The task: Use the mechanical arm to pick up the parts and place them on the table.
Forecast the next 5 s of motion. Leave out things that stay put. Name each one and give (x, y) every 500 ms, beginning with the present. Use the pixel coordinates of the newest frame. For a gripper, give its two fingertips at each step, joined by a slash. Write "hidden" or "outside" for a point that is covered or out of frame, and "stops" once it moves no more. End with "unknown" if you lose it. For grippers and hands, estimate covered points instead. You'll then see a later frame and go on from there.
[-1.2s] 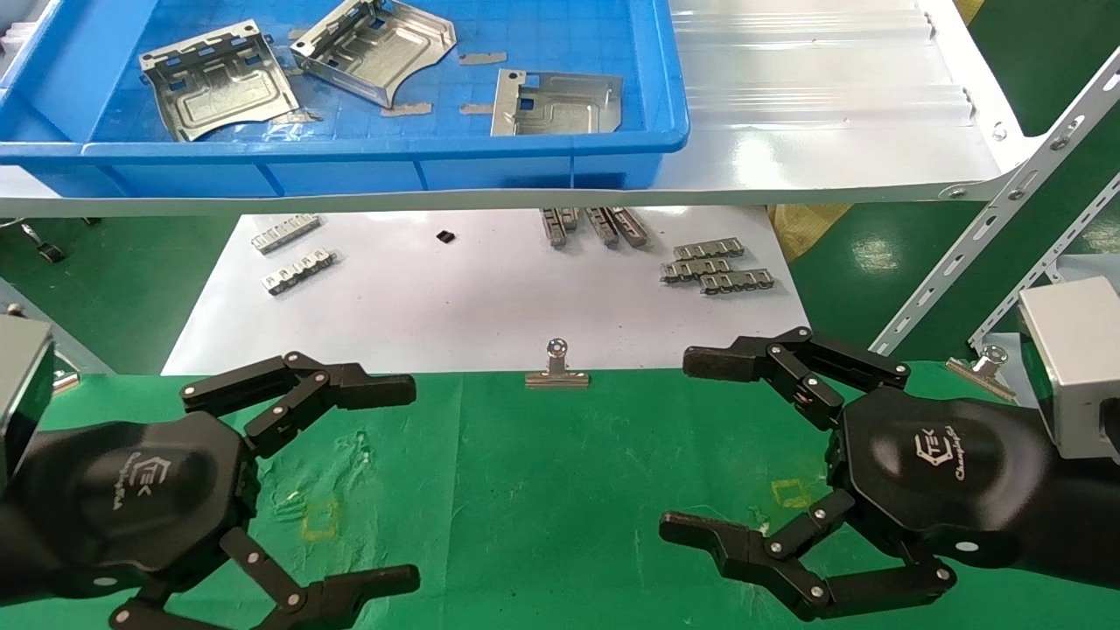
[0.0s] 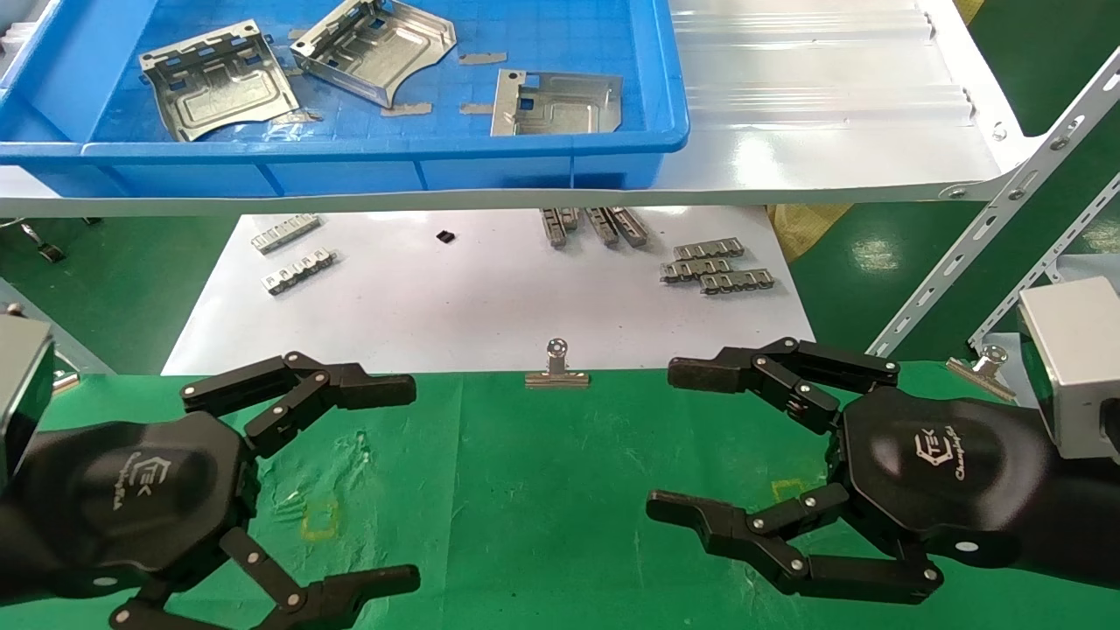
stamped metal bracket: (375, 47) (375, 47) (375, 47) (375, 47) (375, 47) (375, 47) (378, 47) (389, 64) (413, 105) (348, 291) (320, 458)
robot's left gripper: (414, 554)/(409, 398) (414, 554)/(409, 398) (402, 393)/(382, 265) (385, 23)/outside (371, 17)/outside (370, 16)/outside (367, 13)/outside outside (399, 28)/(393, 14) (347, 239)/(344, 223) (340, 398)/(339, 385)
robot's right gripper: (662, 507)/(672, 369) (648, 468)/(654, 395) (644, 439)/(646, 420) (645, 433)/(645, 425) (645, 435)/(646, 423) (645, 455)/(650, 405) (657, 496)/(667, 375) (670, 520)/(680, 361) stops

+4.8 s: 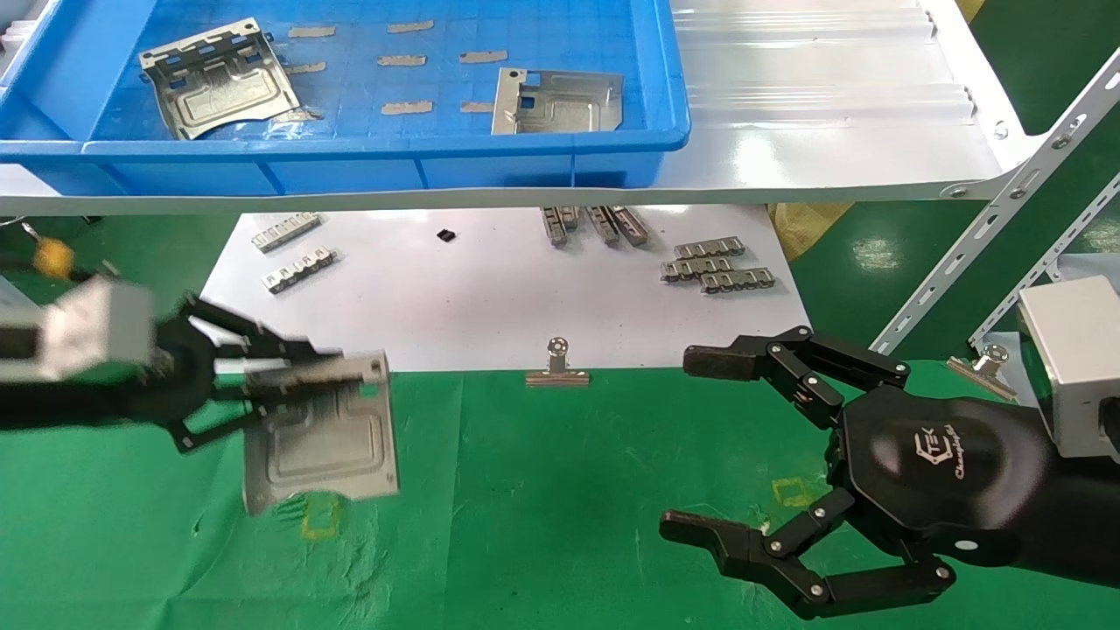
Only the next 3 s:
stamped metal bracket: (320, 430) (320, 499) (323, 506) (325, 514) stops
robot's left gripper: (339, 350)/(337, 337) (340, 442)/(340, 430) (339, 462)/(340, 445) (342, 420)/(337, 380) (352, 426)/(340, 358) (378, 424)/(360, 341) (397, 430)/(379, 336)

